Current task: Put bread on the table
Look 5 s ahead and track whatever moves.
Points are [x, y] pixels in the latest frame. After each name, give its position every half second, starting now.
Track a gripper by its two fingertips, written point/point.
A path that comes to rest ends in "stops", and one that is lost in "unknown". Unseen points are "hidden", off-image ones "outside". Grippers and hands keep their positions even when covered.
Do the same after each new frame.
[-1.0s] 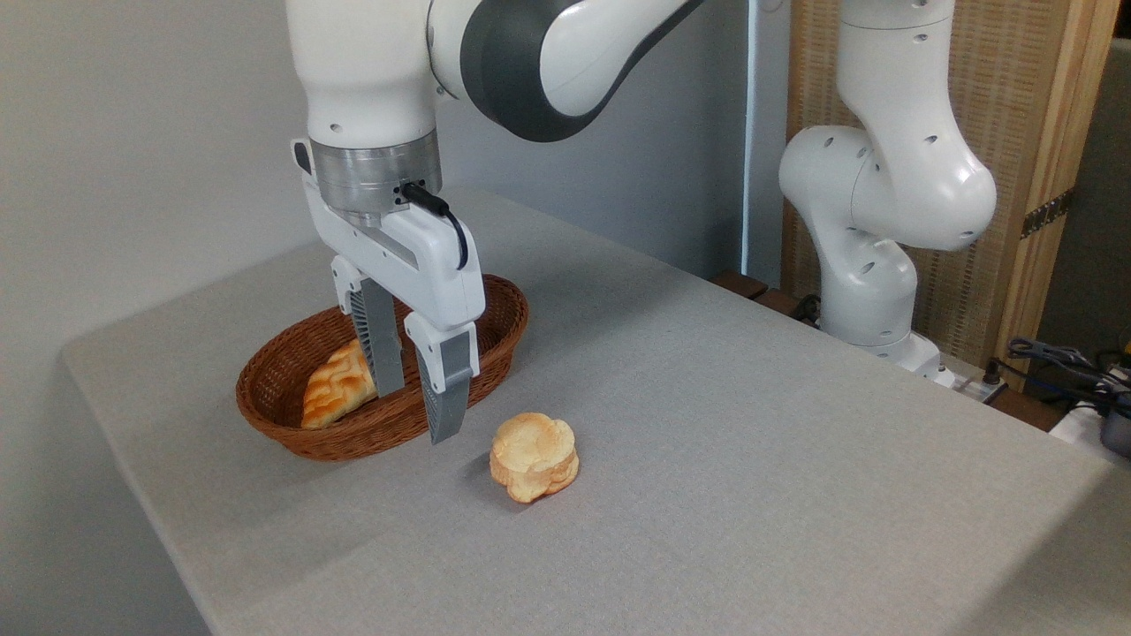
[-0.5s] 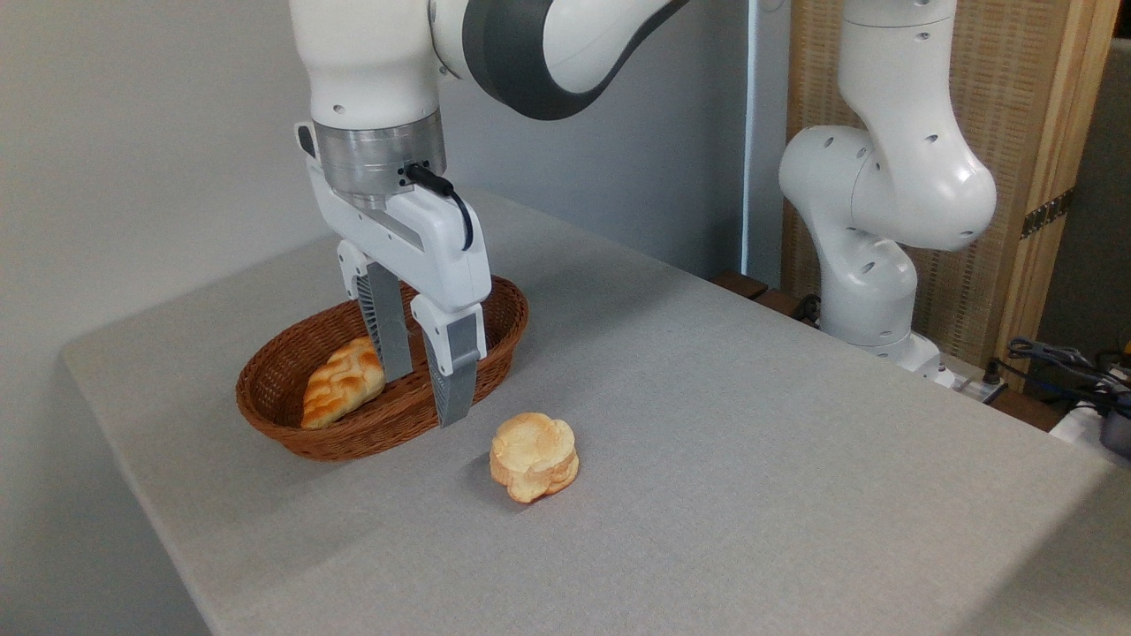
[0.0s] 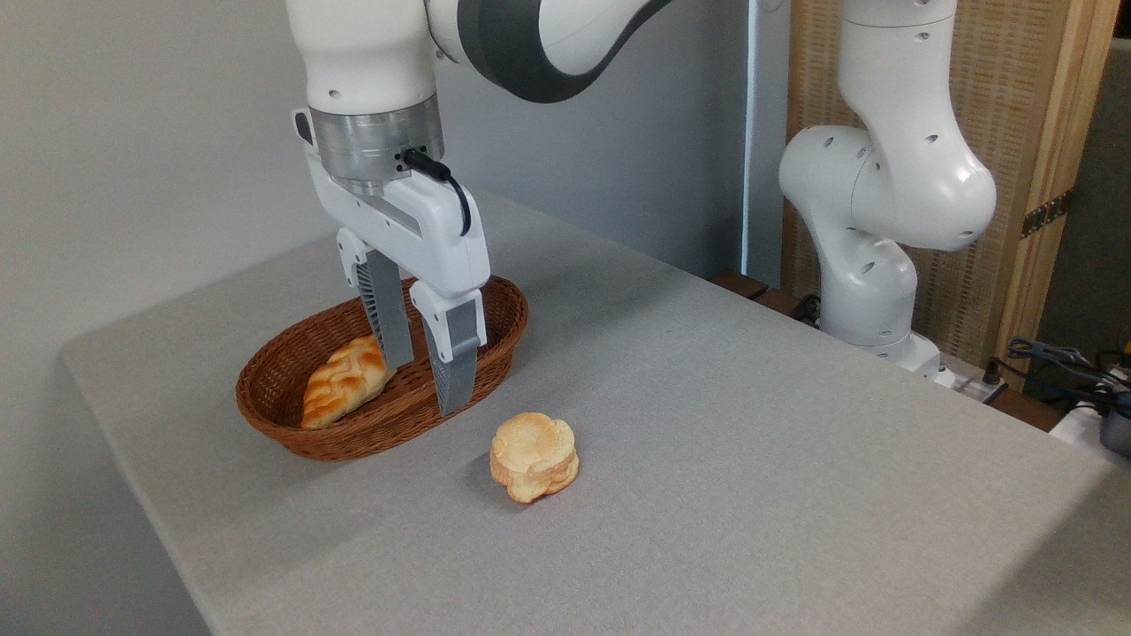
white gripper with gray fingers: [401, 364]/[454, 410] [404, 361]/[459, 406] [398, 355]/[453, 400] [377, 333]/[433, 376] [345, 297]/[398, 332] [332, 302]/[381, 337] [333, 331]/[380, 366] [339, 344]/[383, 378] [344, 356]/[384, 386] [349, 360]/[378, 382] [346, 356]/[371, 375]

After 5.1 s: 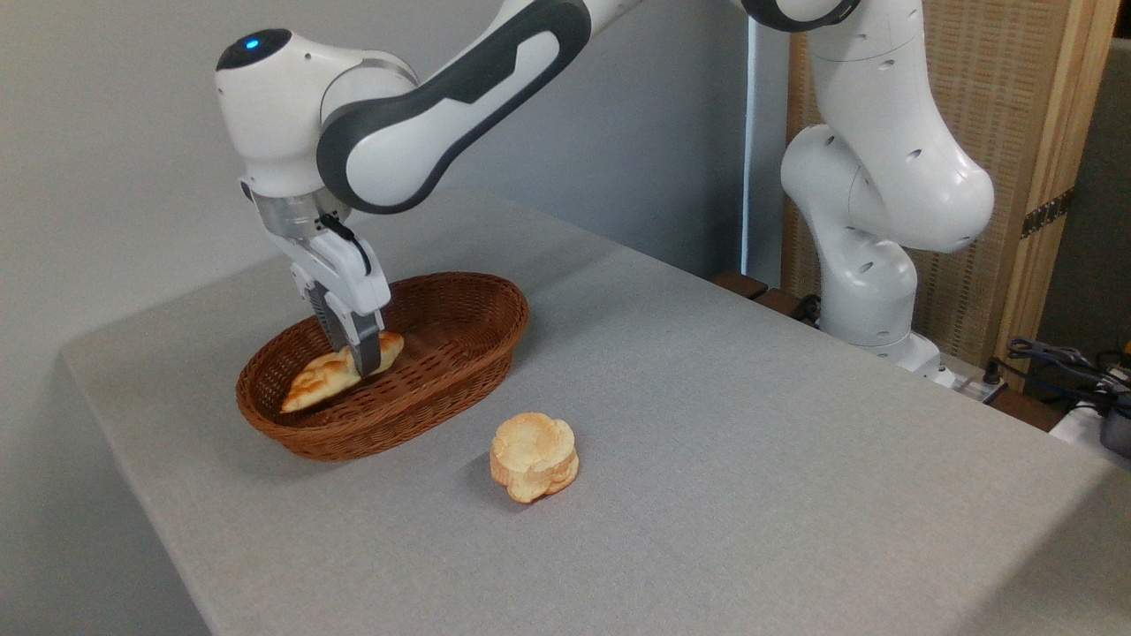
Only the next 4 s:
braided golden bread loaf: [341, 371] [334, 329] [386, 346] [438, 364] [514, 386] [548, 408] [564, 410] stops
white gripper with gray fingers: [345, 355]/[369, 373] [337, 313]/[362, 329] [391, 329]/[414, 348] [444, 346]/[467, 367] [519, 369]/[539, 390] [543, 387]/[564, 408] [515, 372]/[547, 410] [456, 361]/[499, 406] [412, 353]/[465, 403]

